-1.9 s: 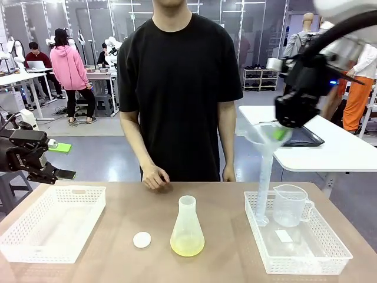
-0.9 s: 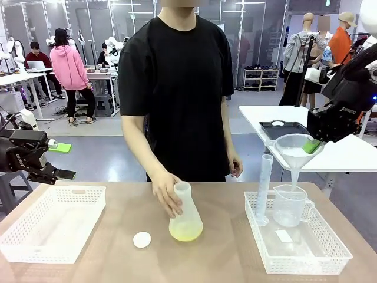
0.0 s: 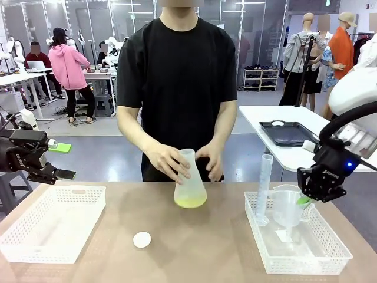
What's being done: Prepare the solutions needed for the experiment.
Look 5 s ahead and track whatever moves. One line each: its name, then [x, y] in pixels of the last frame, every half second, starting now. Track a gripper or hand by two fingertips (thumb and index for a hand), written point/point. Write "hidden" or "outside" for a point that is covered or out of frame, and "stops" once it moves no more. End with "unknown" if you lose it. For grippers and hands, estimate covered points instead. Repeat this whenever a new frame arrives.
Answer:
conical flask with yellow liquid: [190, 181] [189, 169] [191, 166] [184, 168] [175, 168] [174, 169] [176, 169] [176, 169] [176, 166] [178, 166] [181, 167]
white screw cap: [142, 239] [142, 239] [157, 205] [176, 153] [170, 143] [169, 143] [171, 143] [172, 142] [171, 140] [174, 141] [177, 142]
clear plastic funnel: [289, 211] [286, 219] [289, 239] [290, 243] [289, 239] stops
hand on the left: [187, 157]/[189, 167] [154, 202]/[145, 217] [161, 193]/[154, 208] [173, 149]/[174, 157] [171, 139]/[167, 143] [170, 140]/[166, 144] [171, 140]/[168, 147] [173, 140]/[171, 148] [177, 139]/[175, 144] [176, 140]/[178, 144] [176, 141]/[179, 144]
hand on the right: [195, 157]/[208, 169] [195, 147]/[193, 160] [197, 145]/[194, 157] [189, 146]/[183, 158] [178, 144]/[171, 158] [177, 145]/[170, 158] [178, 147]/[172, 159] [178, 147]/[172, 159] [178, 146]/[171, 156] [180, 146]/[174, 156] [182, 146]/[177, 156]
robot's right gripper: [301, 208]/[300, 207] [301, 219]/[296, 216] [305, 220]/[291, 213] [310, 221]/[287, 210] [312, 221]/[287, 209] [312, 221]/[287, 209] [288, 186]/[267, 170] [279, 165]/[266, 139] [278, 169]/[271, 137] stops

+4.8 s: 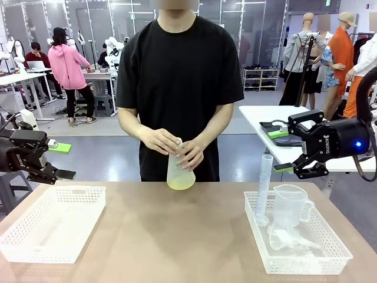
conical flask with yellow liquid: [180, 166] [182, 168] [183, 170] [182, 173] [174, 194] [167, 220] [165, 225] stops
white screw cap: [176, 141] [178, 144] [180, 146] [178, 149] [173, 168] [167, 194] [164, 199] stops
white plastic basket: [295, 234] [295, 234] [295, 234] [295, 234] [295, 234] [295, 234] [295, 234] [295, 234] [295, 234] [293, 232] [289, 226]
hand on the left: [176, 140]/[180, 143] [175, 142]/[177, 145] [176, 142]/[175, 147] [177, 144]/[174, 151] [172, 162]/[170, 175] [170, 188]/[163, 202] [164, 184]/[160, 190] [181, 178]/[180, 182] [208, 181]/[209, 187] [236, 196]/[239, 204] [261, 218]/[266, 228]
hand on the right: [181, 146]/[176, 156] [184, 146]/[179, 157] [186, 148]/[182, 160] [185, 150]/[183, 162] [189, 157]/[191, 166] [214, 167]/[217, 172] [214, 166]/[216, 171] [214, 164]/[216, 169] [227, 164]/[232, 169] [245, 168]/[253, 171] [259, 176]/[267, 178]
robot's left gripper: [72, 150]/[76, 174] [72, 150]/[76, 174] [72, 150]/[76, 174] [72, 150]/[76, 174] [72, 150]/[76, 174] [72, 150]/[76, 174] [72, 150]/[76, 174] [72, 150]/[76, 174] [72, 150]/[76, 174] [83, 150]/[87, 170] [101, 152]/[109, 152]

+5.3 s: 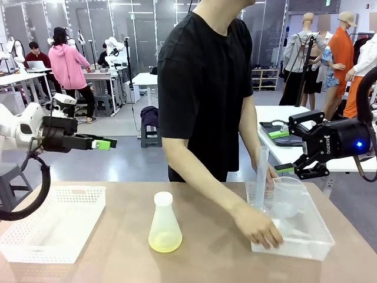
clear plastic funnel: [285, 229] [273, 166] [279, 135] [286, 129] [290, 129] [291, 130] stops
white plastic basket: [287, 223] [270, 165] [277, 132] [284, 126] [288, 127] [290, 127] stops
clear graduated cylinder: [260, 182] [256, 136] [261, 112] [272, 110] [277, 112] stops
clear measuring jug: [287, 197] [277, 149] [278, 121] [286, 117] [290, 118] stops
hand on the left: [276, 231]/[282, 242] [268, 165]/[271, 170] [280, 130]/[285, 135] [285, 124]/[291, 129] [288, 125]/[294, 130] [290, 125]/[295, 131] [291, 126]/[295, 132] [288, 133]/[294, 140] [296, 148]/[302, 153] stops
hand on the right: [267, 180]/[276, 182] [262, 135]/[267, 142] [261, 112]/[269, 117] [269, 111]/[277, 114] [273, 112]/[281, 116] [272, 113]/[280, 116] [272, 114]/[280, 116] [273, 114]/[280, 115] outside outside outside
robot's left gripper: [112, 145]/[118, 143] [112, 145]/[118, 143] [144, 167]/[153, 154] [145, 176]/[159, 159] [147, 175]/[160, 159] [155, 190]/[169, 175] [157, 197]/[172, 182] [154, 204]/[170, 189] [154, 211]/[171, 198] [159, 215]/[175, 203] [162, 217]/[180, 205]

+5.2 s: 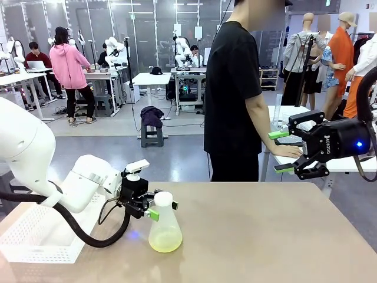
conical flask with yellow liquid: [165, 225] [163, 227] [161, 226] [157, 223] [148, 212] [134, 197] [91, 161] [45, 151] [38, 165] [39, 170] [45, 175]
white screw cap: [163, 199] [164, 199] [162, 198] [158, 194] [149, 184] [134, 169] [86, 132] [35, 124] [27, 139] [28, 144] [34, 149]
robot's left gripper: [165, 219]/[180, 208] [171, 218]/[178, 214] [175, 215]/[177, 214] [176, 214]/[178, 212] [168, 212]/[173, 209] [148, 186]/[154, 183] [99, 145]/[105, 142] [49, 134]/[54, 130] [43, 152]/[49, 149] [44, 155]/[49, 152] [48, 160]/[54, 156]

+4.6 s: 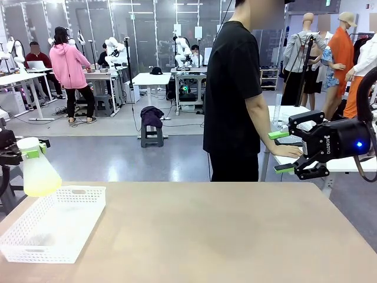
conical flask with yellow liquid: [39, 170] [46, 176] [51, 190] [57, 201] [58, 207] stops
white screw cap: [28, 144] [36, 150] [41, 165] [48, 177] [51, 183] stops
robot's left gripper: [44, 155]/[49, 152] [51, 162]/[56, 158] [54, 180]/[60, 176] [60, 193]/[66, 188] [61, 198]/[67, 194] [61, 198]/[67, 194] [61, 198]/[67, 194] [58, 199]/[69, 193] [42, 200]/[64, 186] [21, 190]/[46, 176] [3, 161]/[31, 157]

